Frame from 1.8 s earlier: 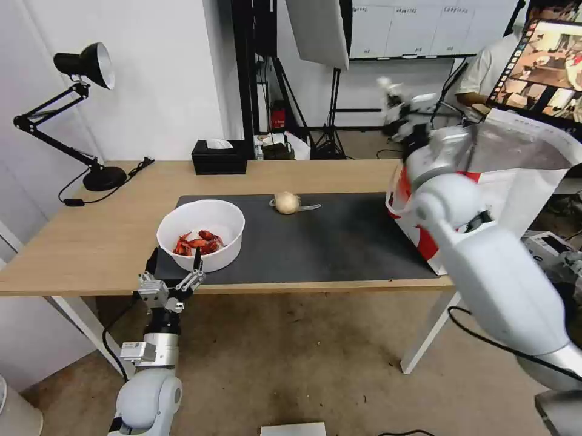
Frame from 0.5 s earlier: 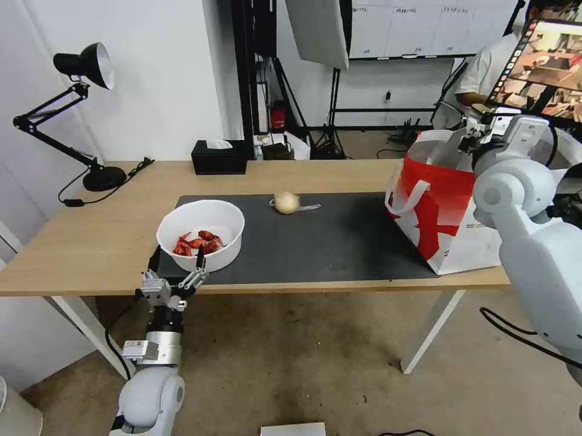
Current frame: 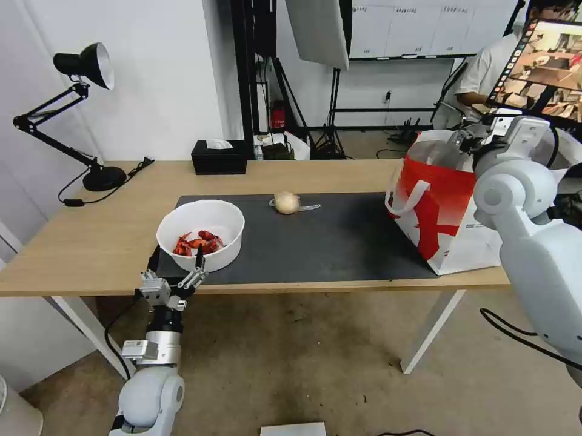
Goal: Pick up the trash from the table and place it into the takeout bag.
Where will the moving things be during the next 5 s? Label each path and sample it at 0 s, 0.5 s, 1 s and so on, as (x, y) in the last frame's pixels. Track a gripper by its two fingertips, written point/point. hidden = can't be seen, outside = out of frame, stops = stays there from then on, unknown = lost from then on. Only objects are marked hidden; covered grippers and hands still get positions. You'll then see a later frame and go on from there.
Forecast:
robot's left gripper: (157, 248)/(201, 246) (157, 247)/(201, 244) (157, 246)/(200, 243) (151, 245)/(196, 241) (151, 246)/(196, 242) (151, 247)/(195, 243) (149, 248)/(194, 244) (150, 250)/(195, 245) (151, 252)/(196, 247) (148, 253)/(193, 248) (146, 251)/(192, 246)
robot's right gripper: (493, 134)/(462, 129) (502, 135)/(454, 127) (486, 107)/(435, 112) (484, 157)/(435, 157) (470, 224)/(425, 220) (450, 239)/(408, 237) (444, 241)/(403, 239) (418, 229)/(378, 230) (376, 214)/(341, 221) (348, 203)/(317, 211) (328, 191)/(299, 199)

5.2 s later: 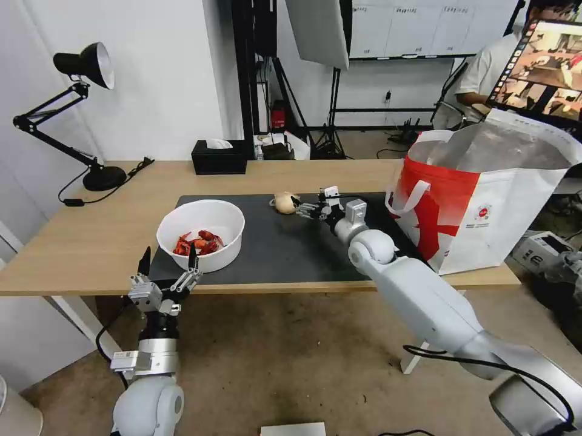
beige onion-like ball: (287, 203) (287, 203) (286, 202) (284, 201) (284, 201) (284, 200) (286, 198) (290, 179) (301, 131) (381, 73) (483, 69)
robot's right gripper: (322, 189)/(293, 197) (310, 188)/(282, 195) (302, 191)/(275, 199) (297, 194)/(270, 203) (297, 196)/(274, 204) (290, 199)/(282, 202) (290, 199)/(287, 200) (293, 180)/(291, 181) (292, 140)/(290, 140) (376, 67)/(372, 68) (501, 68)/(497, 68)

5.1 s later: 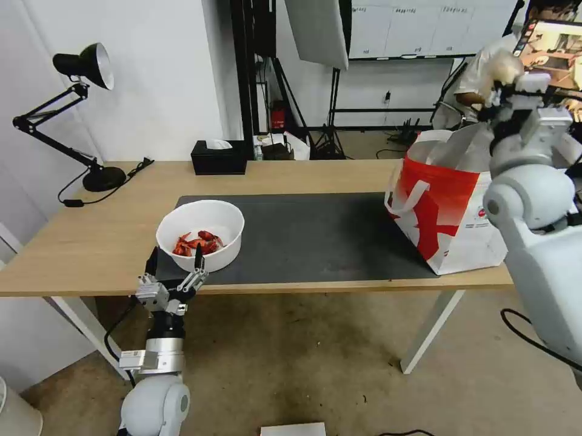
beige onion-like ball: (503, 71) (495, 127) (490, 133) (485, 138) hidden hidden hidden hidden hidden hidden hidden
robot's left gripper: (155, 250)/(200, 245) (155, 252)/(200, 247) (154, 251)/(199, 246) (154, 250)/(199, 245) (155, 250)/(199, 245) (156, 250)/(200, 245) (156, 254)/(201, 248) (156, 255)/(202, 250) (155, 256)/(200, 251) (147, 245)/(194, 241) (132, 213)/(175, 206)
robot's right gripper: (506, 83)/(502, 84) (501, 132)/(498, 131) (498, 138)/(486, 137) (510, 141)/(470, 138) (517, 141)/(466, 139) (505, 108)/(450, 112) (483, 165)/(433, 163) (472, 220)/(425, 215) (447, 248)/(402, 244) (444, 253)/(399, 250) (442, 254)/(396, 251)

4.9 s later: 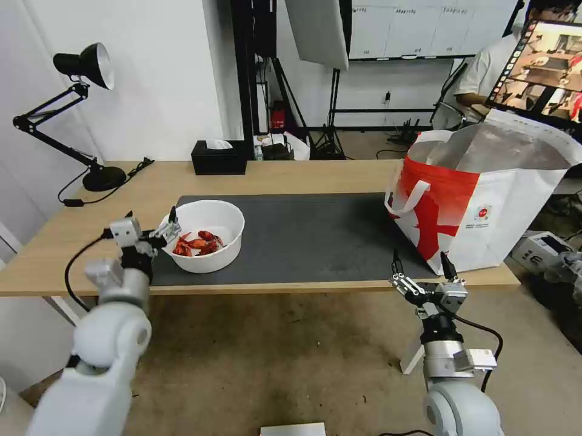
white bowl with crayfish shells: (201, 235) (201, 235) (201, 235) (201, 235) (198, 234) (195, 233) (198, 230) (203, 223) (213, 210) (226, 192) (257, 161)
robot's left gripper: (130, 216)/(176, 211) (137, 228)/(177, 223) (135, 225)/(175, 222) (144, 222)/(182, 220) (147, 225)/(183, 222) (158, 225)/(176, 224) (165, 224)/(165, 224) (168, 222)/(168, 222) (172, 202)/(172, 202) (185, 174)/(185, 174) (212, 139)/(212, 139)
robot's right gripper: (442, 254)/(397, 251) (438, 253)/(393, 250) (430, 253)/(386, 251) (428, 255)/(384, 252) (424, 255)/(381, 251) (424, 252)/(382, 248) (423, 250)/(381, 246) (426, 250)/(383, 245) (428, 250)/(385, 246) (434, 250)/(390, 246) (437, 252)/(392, 249)

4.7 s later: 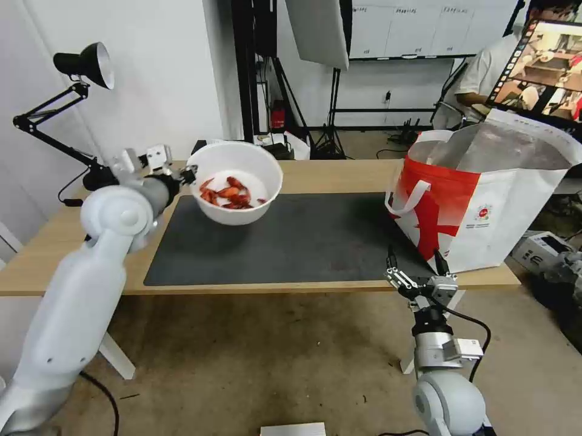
white bowl with crayfish shells: (235, 183) (272, 146) (318, 123) (367, 104) (405, 94) (424, 97) (429, 104) (442, 102) (454, 107) (450, 121) (447, 129)
robot's left gripper: (195, 164)/(195, 164) (231, 124)/(232, 124) (281, 104)/(281, 104) (322, 83)/(322, 83) (366, 65)/(367, 65) (380, 72)/(380, 72) (388, 81)/(388, 81) (404, 68)/(404, 68) (413, 80)/(413, 80) (413, 95)/(413, 95) (404, 100)/(404, 100)
robot's right gripper: (435, 251)/(391, 246) (437, 254)/(392, 251) (441, 255)/(396, 252) (444, 255)/(398, 252) (445, 254)/(399, 250) (438, 253)/(393, 250) (425, 255)/(381, 251) (423, 255)/(380, 252) (420, 255)/(377, 251) (417, 256)/(375, 253) (413, 258)/(370, 254)

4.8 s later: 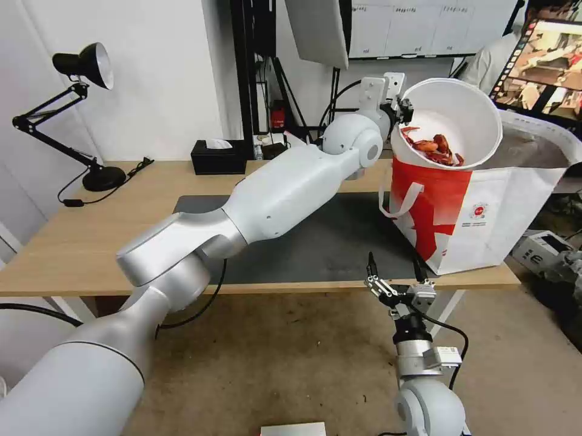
white bowl with crayfish shells: (446, 127) (448, 133) (451, 138) (452, 142) hidden hidden hidden hidden hidden hidden hidden
robot's left gripper: (406, 99)/(407, 99) (404, 103)/(405, 103) (401, 105)/(419, 107) (400, 94)/(442, 100) (394, 85)/(439, 87) (350, 75)/(391, 80) (280, 110)/(315, 117) (223, 138)/(258, 143) (199, 186)/(235, 189) (163, 206)/(202, 206) (140, 227)/(182, 226)
robot's right gripper: (414, 258)/(372, 254) (412, 257)/(370, 254) (410, 256)/(368, 253) (409, 257)/(367, 253) (411, 256)/(369, 252) (424, 254)/(381, 250) (426, 253)/(382, 251) (427, 251)/(383, 251) (446, 252)/(400, 251) stops

